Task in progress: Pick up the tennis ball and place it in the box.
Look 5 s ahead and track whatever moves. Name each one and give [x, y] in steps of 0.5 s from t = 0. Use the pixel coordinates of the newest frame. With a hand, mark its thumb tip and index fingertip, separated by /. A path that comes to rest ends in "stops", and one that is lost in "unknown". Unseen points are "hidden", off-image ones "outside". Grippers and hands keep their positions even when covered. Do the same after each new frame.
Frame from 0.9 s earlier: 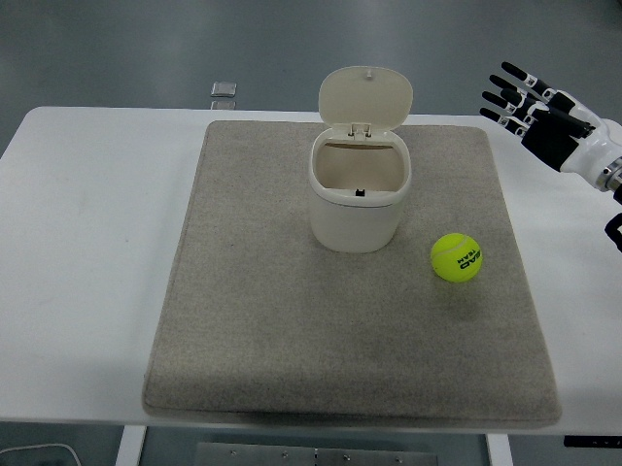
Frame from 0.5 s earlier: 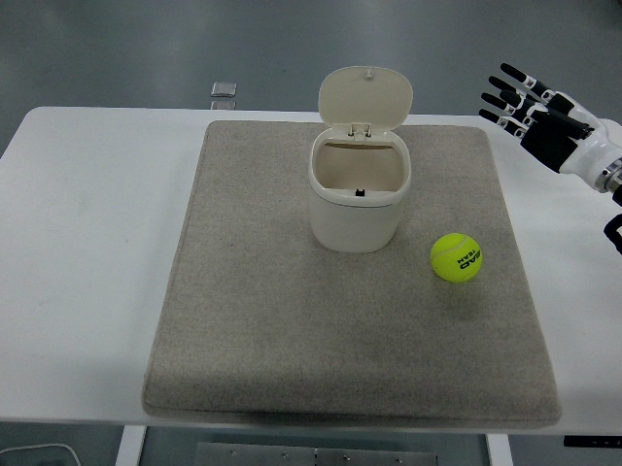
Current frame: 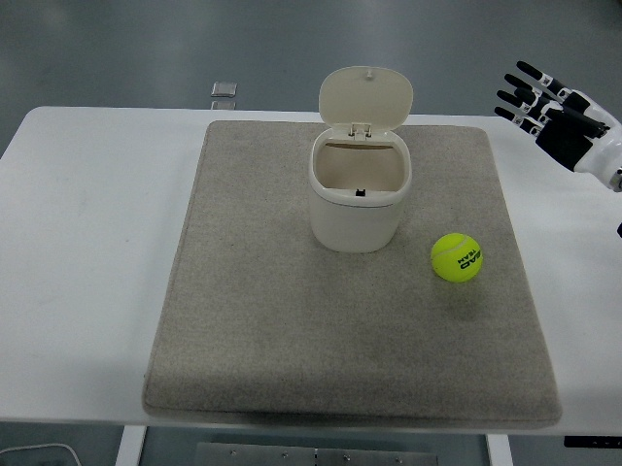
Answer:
yellow tennis ball: [456, 257] [456, 257] [456, 257] [456, 257] [456, 257] [456, 257] [456, 257] [456, 250] [451, 224] [413, 169] [386, 162]
black and white robot hand: [516, 92]/[517, 63] [535, 102]/[534, 67] [538, 123]/[535, 79] [506, 172]/[491, 112] [488, 247]/[452, 178] [472, 277]/[437, 214] [461, 286]/[428, 225] [457, 278]/[427, 229] [451, 255]/[420, 208] [414, 203]/[378, 150] [384, 193]/[353, 143]

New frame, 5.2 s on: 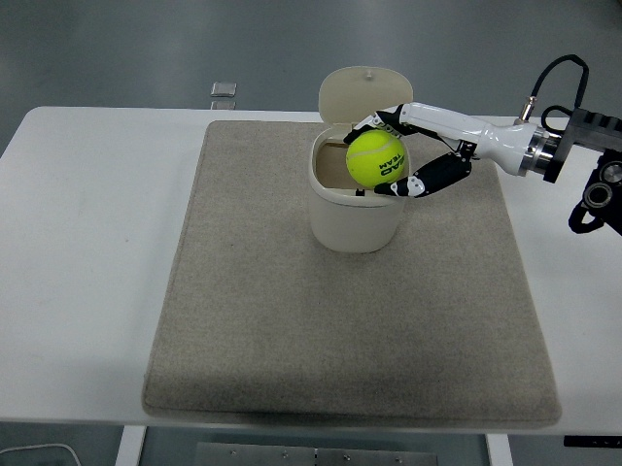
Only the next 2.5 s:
yellow tennis ball: [376, 159] [376, 154] [374, 184] [373, 192] stops
black and white robot hand: [374, 189]/[344, 141] [372, 184]/[345, 135] [387, 181]/[355, 106] [447, 159]/[420, 83] [479, 134]/[478, 83] [508, 123]/[500, 78]

